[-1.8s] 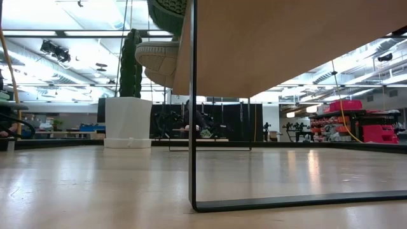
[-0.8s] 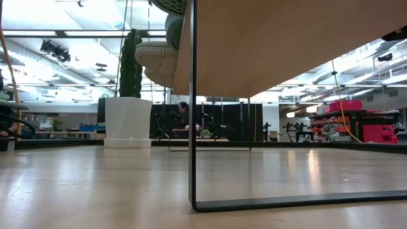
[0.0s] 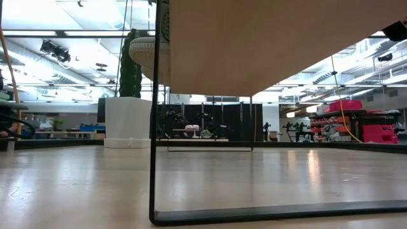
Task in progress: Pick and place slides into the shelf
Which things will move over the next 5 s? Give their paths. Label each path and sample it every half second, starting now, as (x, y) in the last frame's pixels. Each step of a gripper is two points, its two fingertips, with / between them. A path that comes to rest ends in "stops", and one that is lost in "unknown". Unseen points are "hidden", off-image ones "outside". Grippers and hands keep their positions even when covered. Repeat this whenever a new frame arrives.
robot's left gripper: outside outside outside outside outside outside (143, 17)/outside (120, 14)/outside (123, 36)/(120, 24) (107, 29)/(106, 25) (103, 20)/(102, 20)
robot's right gripper: (325, 20)/(337, 34) (313, 16)/(331, 38) (322, 6)/(342, 31) (336, 14)/(360, 40) (352, 3)/(376, 30) outside/(373, 18) outside/(372, 11) outside/(351, 14) outside/(339, 18) (325, 1)/(335, 23) (304, 11)/(318, 31)

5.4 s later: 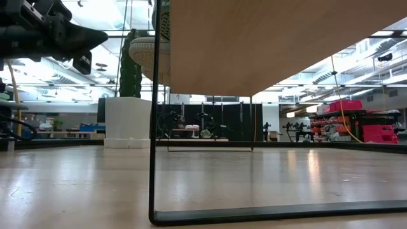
robot's left gripper: (106, 35)/(106, 35) (107, 40)/(107, 40) (106, 45)/(106, 44) stops
robot's right gripper: (300, 14)/(314, 33) (300, 14)/(314, 33) (304, 16)/(310, 28) (328, 20)/(328, 21) (328, 59)/(328, 59) (320, 88)/(320, 89) (309, 93)/(309, 93) (307, 100)/(307, 100) (306, 102)/(306, 102) (308, 106)/(308, 106) (306, 103)/(306, 103)

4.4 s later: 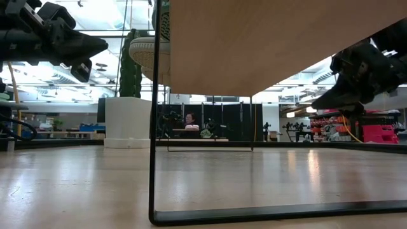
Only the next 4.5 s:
robot's right gripper: (308, 106)/(308, 106) (309, 110)/(309, 110) (305, 78)/(305, 78) (315, 72)/(315, 72) (318, 71)/(318, 71) (317, 73)/(317, 74) stops

